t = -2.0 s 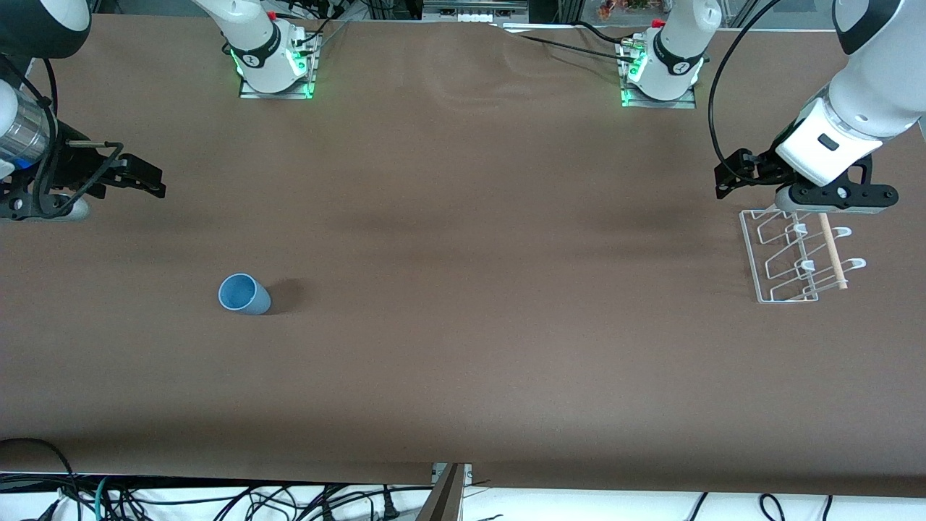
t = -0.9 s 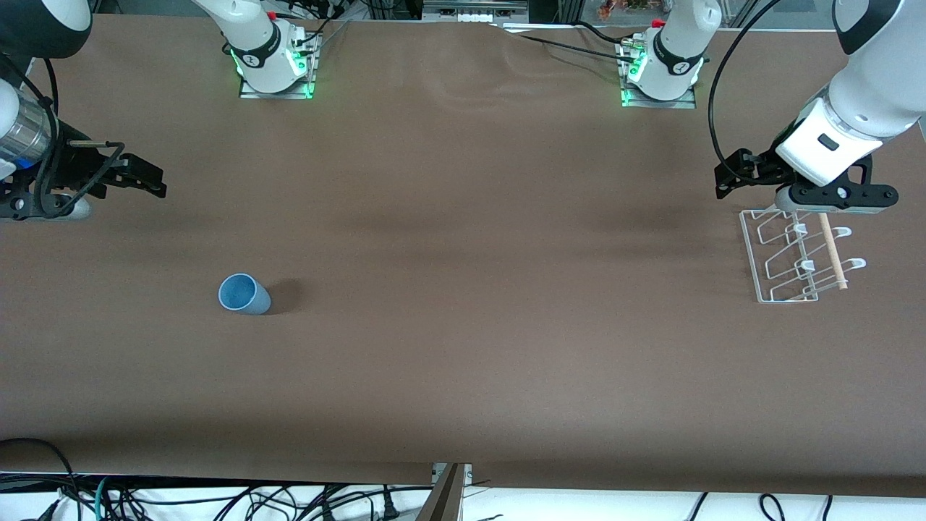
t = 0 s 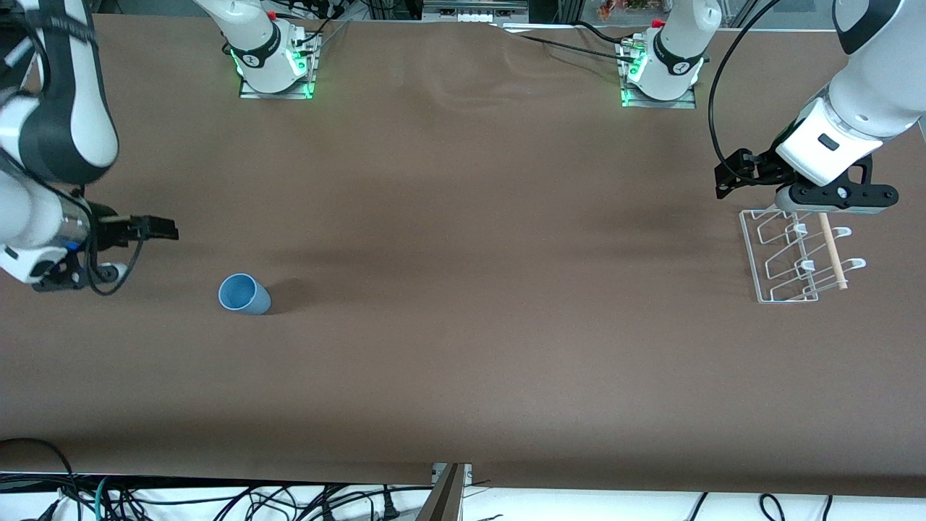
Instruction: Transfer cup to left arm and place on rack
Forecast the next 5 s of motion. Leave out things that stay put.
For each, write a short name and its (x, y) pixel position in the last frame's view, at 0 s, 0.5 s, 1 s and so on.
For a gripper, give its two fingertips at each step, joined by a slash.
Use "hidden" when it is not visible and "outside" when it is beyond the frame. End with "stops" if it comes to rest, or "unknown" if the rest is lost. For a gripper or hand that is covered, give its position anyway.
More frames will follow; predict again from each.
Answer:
blue cup: (245, 294) (245, 294) (245, 294) (245, 294) (245, 294) (250, 290) (295, 280) (380, 261) (451, 248) (511, 234) (535, 236)
robot's left gripper: (719, 193)/(773, 195) (719, 193)/(773, 195) (719, 193)/(773, 195) (719, 193)/(773, 195) (719, 193)/(773, 195) (719, 193)/(773, 195) (718, 193)/(773, 195) (678, 195)/(730, 201) (620, 188)/(663, 215) (587, 203)/(612, 248) (569, 212)/(582, 262)
robot's right gripper: (127, 241)/(174, 234) (164, 282)/(205, 275) (180, 287)/(220, 280) (201, 290)/(236, 286) (208, 290)/(238, 288) (235, 289)/(238, 289) (265, 275)/(267, 276) (369, 253)/(370, 254) (437, 234)/(438, 236) (508, 218)/(509, 220) (526, 224)/(527, 226)

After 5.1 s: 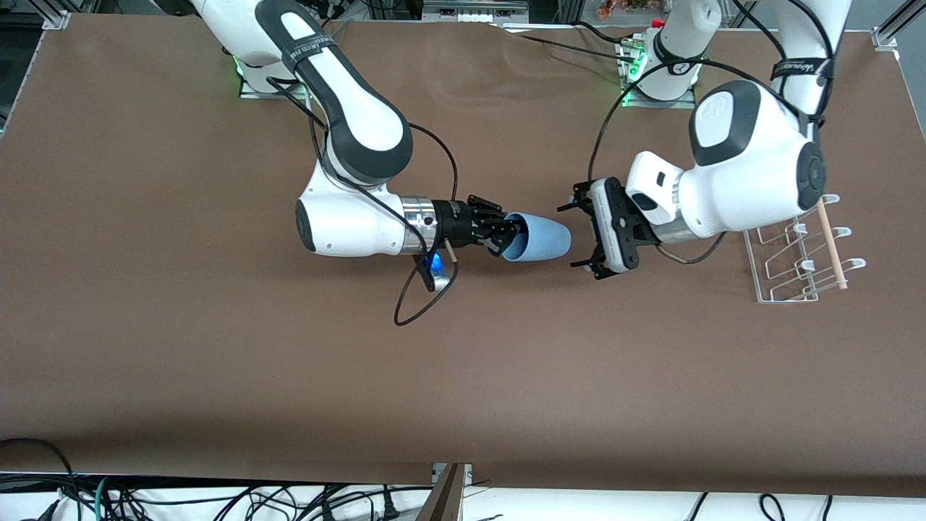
blue cup: (537, 237) (541, 237) (541, 240) (551, 238) (593, 233) hidden (789, 200) (789, 183) (798, 181) (806, 186) (796, 198)
robot's left gripper: (563, 211)/(575, 261) (545, 219)/(552, 267) (541, 224)/(546, 262) (546, 221)/(550, 259) (615, 214)/(616, 251) (718, 196)/(720, 232) (773, 185)/(788, 218) (788, 167)/(806, 197) (798, 168)/(815, 195) (805, 173)/(822, 200) (801, 174)/(823, 207)
robot's right gripper: (527, 224)/(529, 225) (532, 224)/(534, 226) (533, 226)/(534, 228) (506, 229)/(520, 252) (368, 252)/(385, 289) (207, 284)/(213, 320) (162, 268)/(184, 296) (156, 208)/(198, 224) (117, 202)/(167, 206) (108, 199)/(161, 199) (109, 195)/(162, 194)

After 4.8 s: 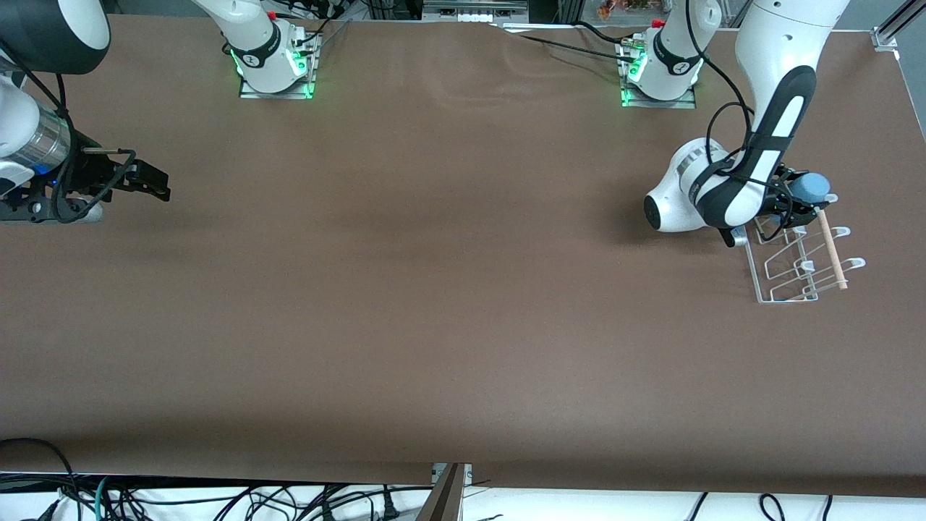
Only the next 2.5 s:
blue cup: (807, 190) (772, 215) stops
robot's left gripper: (807, 176)/(825, 203) (801, 174)/(824, 207) (759, 174)/(799, 199) (694, 198)/(739, 216) (682, 223)/(732, 240) (714, 221)/(770, 228)

